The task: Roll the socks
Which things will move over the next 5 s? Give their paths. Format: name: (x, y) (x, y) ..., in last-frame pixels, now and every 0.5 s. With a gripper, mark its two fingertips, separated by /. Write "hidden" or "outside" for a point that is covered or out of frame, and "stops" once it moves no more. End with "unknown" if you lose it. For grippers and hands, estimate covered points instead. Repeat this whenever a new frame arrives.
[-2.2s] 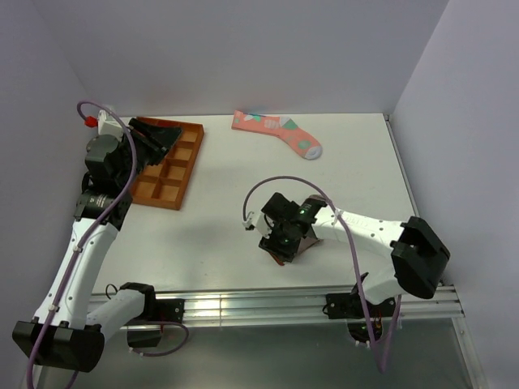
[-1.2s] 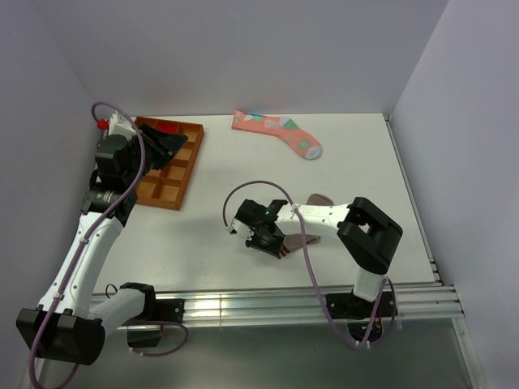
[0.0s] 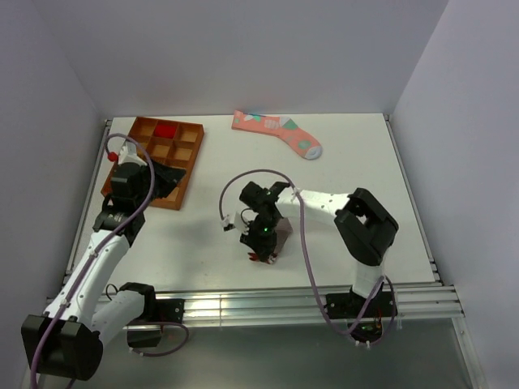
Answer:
brown sock with rust cuff: (277, 226) (277, 222) (277, 220) (278, 220) (278, 219) (278, 219) (278, 219) (279, 218) (279, 218) (278, 218) (276, 214)
robot's left gripper: (183, 172)/(184, 171) (221, 204)/(221, 204) (247, 229)/(252, 229) (255, 232)/(261, 233) (254, 238)/(259, 240) (255, 242)/(260, 243) (258, 239)/(262, 241) (260, 241)/(262, 241) (262, 241)/(263, 241) (262, 240)/(262, 241) (266, 238)/(266, 238)
robot's right gripper: (262, 260)/(262, 258) (261, 253)/(262, 252) (263, 249)/(263, 249) (264, 248)/(265, 247) (265, 247)/(266, 247) (266, 246)/(266, 246) (266, 246)/(266, 246) (266, 244)/(267, 244) (266, 240)/(269, 239) (279, 219)/(280, 218) (282, 210)/(283, 209)

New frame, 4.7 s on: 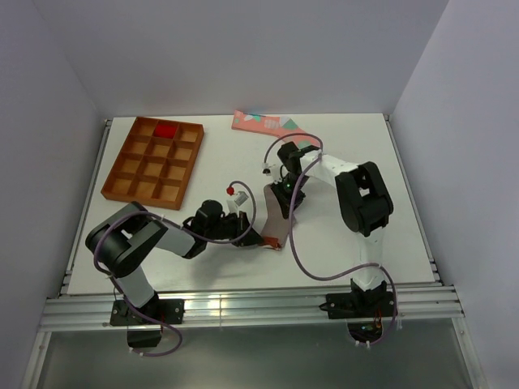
robot's left gripper: (263, 240)/(263, 240) (267, 237)/(267, 237) (269, 241)/(269, 241) (269, 242)/(269, 242) (271, 243)/(271, 243) (267, 249)/(268, 249) (266, 249)/(266, 249) (265, 249)/(266, 249) (265, 248)/(265, 247) (261, 245)/(267, 241) (250, 234)/(254, 231)
robot's right gripper: (284, 217)/(285, 217) (280, 207)/(281, 206) (278, 208)/(280, 207) (278, 199)/(284, 194) (290, 217)/(293, 209) (285, 249)/(284, 240) (274, 258)/(272, 249) (271, 257)/(269, 250) (269, 253)/(268, 248) (270, 250)/(270, 250) (273, 247)/(273, 247)

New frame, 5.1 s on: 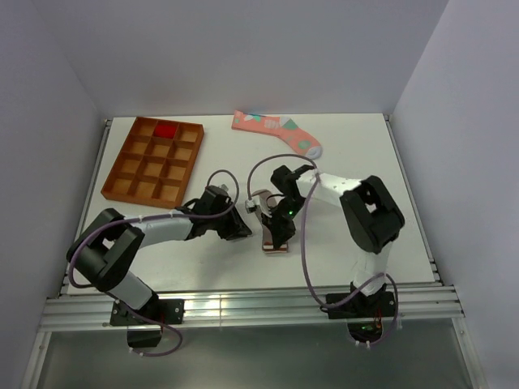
robot's left gripper: (247, 234)/(251, 232) (257, 219)/(261, 219) (269, 230)/(274, 231) (270, 239)/(275, 241) (277, 236)/(277, 236) (275, 233)/(275, 233) (271, 242)/(271, 242) (268, 251)/(268, 251) stops
robot's right gripper: (274, 247)/(274, 247) (279, 244)/(279, 244) (280, 244)/(280, 244) (280, 243)/(280, 243) (283, 241)/(283, 240) (293, 220)/(294, 216) (295, 233)/(296, 228) (282, 252)/(281, 245) (279, 262)/(278, 255) stops

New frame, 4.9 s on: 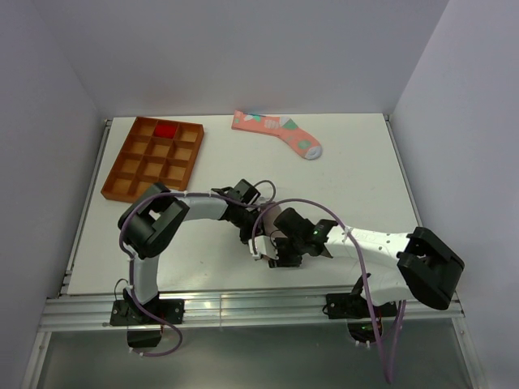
brown sock with rust cuff: (273, 229) (272, 229) (273, 230) (275, 230) (276, 230) (277, 231) (277, 232) (277, 233) (277, 236) (272, 239) (272, 243)
robot's left gripper: (269, 251)/(269, 251) (270, 253)/(270, 253) (267, 251)/(268, 250) (253, 241)/(258, 241) (262, 229)/(270, 233) (269, 232)/(276, 238) (270, 240)/(277, 247) (278, 247)/(278, 247) (274, 251)/(274, 251) (267, 254)/(267, 254) (270, 260)/(270, 260)
robot's right gripper: (280, 265)/(278, 257) (280, 259)/(280, 257) (281, 251)/(281, 250) (285, 248)/(286, 248) (285, 248)/(285, 248) (285, 248)/(285, 248) (285, 248)/(285, 248) (287, 249)/(288, 248) (290, 234)/(292, 229) (291, 240)/(292, 229) (286, 268)/(283, 254)

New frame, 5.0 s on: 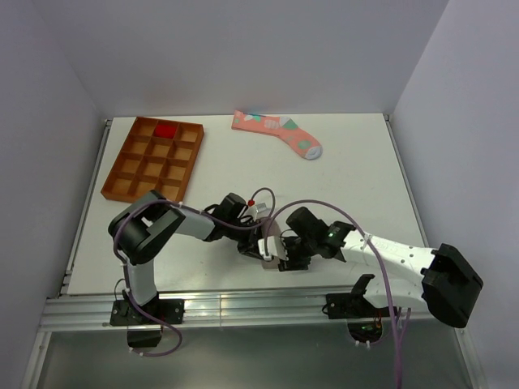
robot's left gripper: (270, 260)/(270, 260) (268, 261)/(268, 261) (258, 246)/(260, 245) (247, 236)/(249, 235) (252, 241)/(256, 243) (261, 248)/(267, 252) (266, 250)/(271, 254) (276, 251)/(276, 251) (275, 253)/(275, 253) (273, 253)/(273, 253) (272, 257)/(272, 257)
robot's right gripper: (286, 267)/(283, 253) (281, 266)/(280, 263) (273, 255)/(273, 254) (276, 258)/(276, 258) (276, 261)/(276, 260) (276, 261)/(276, 260) (278, 259)/(278, 258) (282, 253)/(283, 251) (291, 229)/(293, 225) (295, 250)/(294, 237) (288, 270)/(284, 255)

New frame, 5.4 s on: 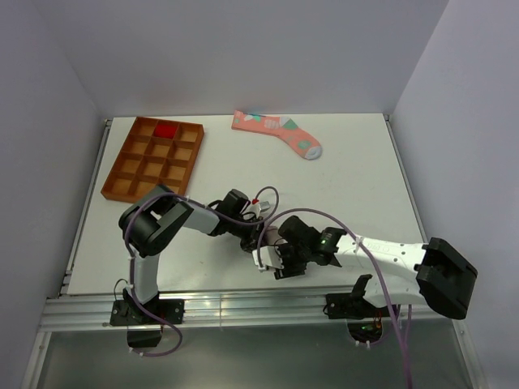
robot's left gripper: (272, 258)/(272, 258) (265, 253)/(268, 252) (247, 235)/(247, 235) (242, 247)/(242, 247) (257, 257)/(257, 257) (261, 255)/(261, 255) (250, 257)/(253, 258) (251, 239)/(257, 242) (259, 246)/(267, 251) (267, 252)/(269, 253) (269, 252)/(269, 252)
robot's right gripper: (284, 272)/(280, 259) (279, 263)/(279, 262) (279, 267)/(279, 266) (277, 262)/(277, 261) (277, 262)/(277, 261) (278, 261)/(278, 261) (278, 262)/(278, 262) (278, 262)/(278, 261) (278, 261)/(278, 260) (279, 257)/(280, 257) (280, 250)/(282, 245)

